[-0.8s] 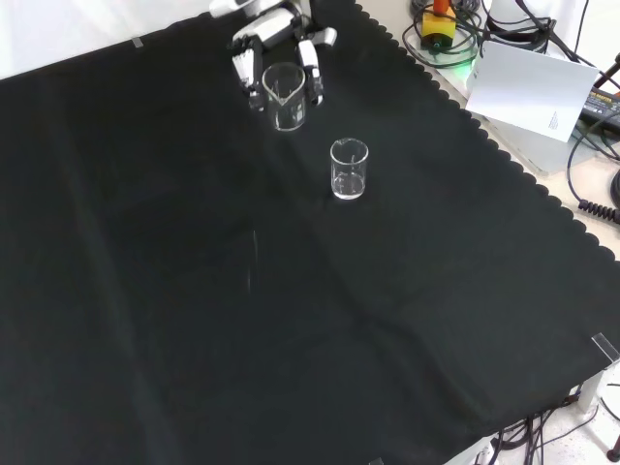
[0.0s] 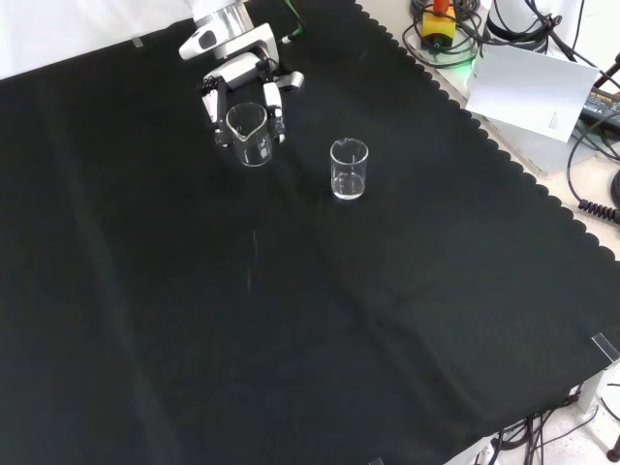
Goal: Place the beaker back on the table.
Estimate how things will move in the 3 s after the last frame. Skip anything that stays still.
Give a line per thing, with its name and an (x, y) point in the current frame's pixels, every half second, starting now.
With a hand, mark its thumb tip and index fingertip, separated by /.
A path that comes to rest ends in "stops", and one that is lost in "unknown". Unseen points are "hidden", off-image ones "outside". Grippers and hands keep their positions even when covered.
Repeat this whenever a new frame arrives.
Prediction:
clear glass beaker: (250, 135) (232, 157) (230, 174) (227, 181) (224, 188) stops
white five-fingered robot hand: (280, 139)/(223, 144) (262, 162)/(205, 166) (259, 179)/(203, 183) (255, 184)/(201, 189) (251, 189)/(198, 195) (249, 183)/(193, 190) (251, 153)/(182, 156)

